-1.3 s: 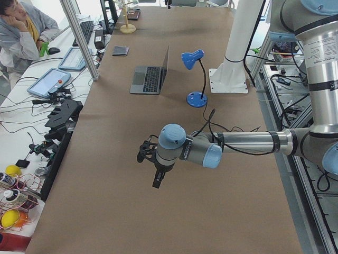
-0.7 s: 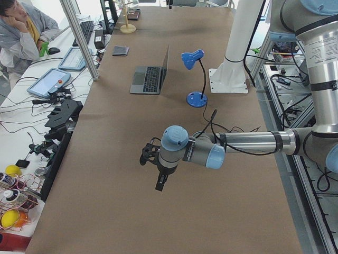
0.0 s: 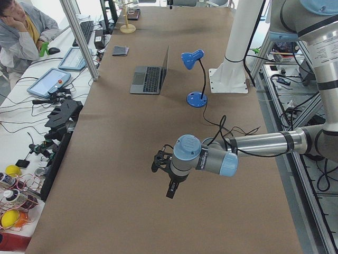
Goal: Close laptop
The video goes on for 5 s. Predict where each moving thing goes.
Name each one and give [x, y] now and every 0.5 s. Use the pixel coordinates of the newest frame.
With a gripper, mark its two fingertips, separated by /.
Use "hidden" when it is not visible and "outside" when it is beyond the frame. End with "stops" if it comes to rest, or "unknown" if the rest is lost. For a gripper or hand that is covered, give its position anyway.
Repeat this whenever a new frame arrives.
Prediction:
left gripper: [169, 198]/[170, 196] [168, 175]/[170, 174] [168, 152]/[170, 152] [167, 130]/[171, 130] [171, 105]/[174, 105] [173, 84]/[176, 84] [171, 79]/[175, 79] [169, 74]/[173, 74] [166, 69]/[169, 69] [156, 69]/[159, 69] [147, 71]/[150, 71]
right gripper: [171, 9]/[172, 8] [171, 13]/[172, 13] [171, 17]/[173, 17] [172, 21]/[173, 21] [176, 33]/[178, 33] [179, 42]/[181, 42] [176, 43]/[178, 43] [173, 45]/[175, 45] [170, 47]/[172, 47] [162, 47]/[164, 47] [154, 49]/[156, 49]

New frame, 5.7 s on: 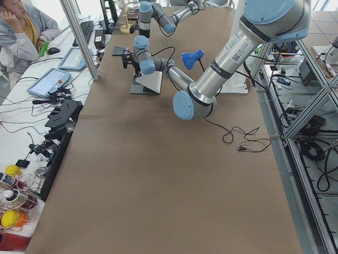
left gripper: [137, 77]/[140, 76] [135, 80]/[138, 80] [134, 84]/[137, 84] [135, 84]/[138, 84] [138, 82]/[141, 82] [143, 99]/[146, 100] [150, 134]/[152, 133] [156, 163]/[158, 161] [157, 169]/[159, 167] [158, 174]/[160, 172] [158, 176]/[159, 174]
right gripper: [142, 54]/[144, 54] [139, 58]/[142, 58] [137, 63]/[139, 63] [138, 52]/[141, 52] [141, 35]/[143, 35] [150, 21]/[152, 21] [159, 13]/[160, 12] [164, 9]/[166, 8] stops

